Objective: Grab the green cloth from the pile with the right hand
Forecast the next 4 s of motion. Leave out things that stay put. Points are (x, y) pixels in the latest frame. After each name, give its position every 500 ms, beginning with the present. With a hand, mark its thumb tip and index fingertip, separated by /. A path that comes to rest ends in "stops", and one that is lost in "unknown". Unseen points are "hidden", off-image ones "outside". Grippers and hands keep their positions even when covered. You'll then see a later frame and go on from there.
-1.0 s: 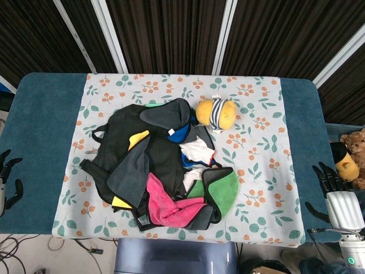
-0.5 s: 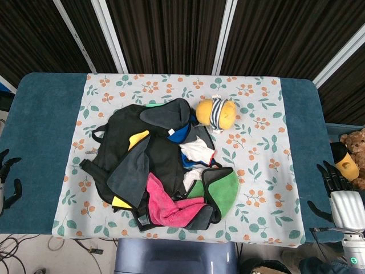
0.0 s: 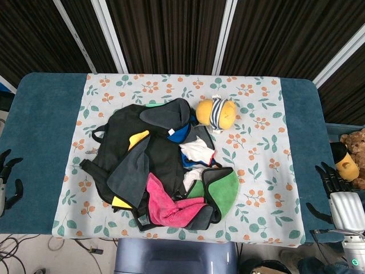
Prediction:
green cloth: (216, 192) (216, 192) (216, 192) (216, 192) (216, 192) (216, 194) (214, 194) (215, 185) (224, 158)
right robot hand: (307, 204)/(316, 167) (287, 203)/(286, 164) (255, 191)/(247, 155) (235, 187)/(222, 153) (229, 189)/(215, 159) (228, 192)/(218, 169) (227, 186)/(223, 173) (229, 176)/(226, 164) (238, 150)/(237, 138)

